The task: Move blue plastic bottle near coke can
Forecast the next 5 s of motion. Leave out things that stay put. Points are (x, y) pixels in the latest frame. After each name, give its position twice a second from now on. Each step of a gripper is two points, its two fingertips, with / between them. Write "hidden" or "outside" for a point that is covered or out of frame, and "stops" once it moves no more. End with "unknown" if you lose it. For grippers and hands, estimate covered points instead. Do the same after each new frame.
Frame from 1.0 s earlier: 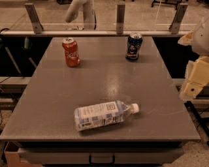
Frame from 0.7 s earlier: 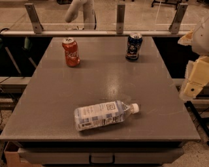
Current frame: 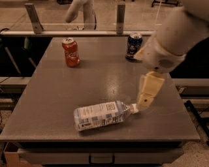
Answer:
blue plastic bottle: (104, 115) (104, 115) (104, 115) (104, 116) (107, 112) (115, 98) (114, 98) (105, 78) (97, 58) (90, 55) (86, 57)
yellow-fingered robot gripper: (141, 109)/(134, 57) (126, 124)/(116, 71) (117, 130)/(108, 85) (111, 131)/(104, 100) (110, 125)/(107, 99) (117, 112)/(115, 86) (116, 112)/(114, 86) (108, 90)/(106, 67) (101, 69)/(98, 48) (94, 65)/(91, 46) (89, 67)/(88, 48)

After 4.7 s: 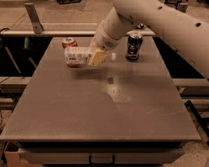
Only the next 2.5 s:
blue plastic bottle: (88, 56) (85, 58) (84, 61) (84, 64) stops
yellow-fingered robot gripper: (92, 65)/(89, 46) (88, 67)/(87, 49) (87, 72)/(87, 46) (87, 78)/(87, 40) (88, 82)/(87, 35) (95, 97)/(93, 37)

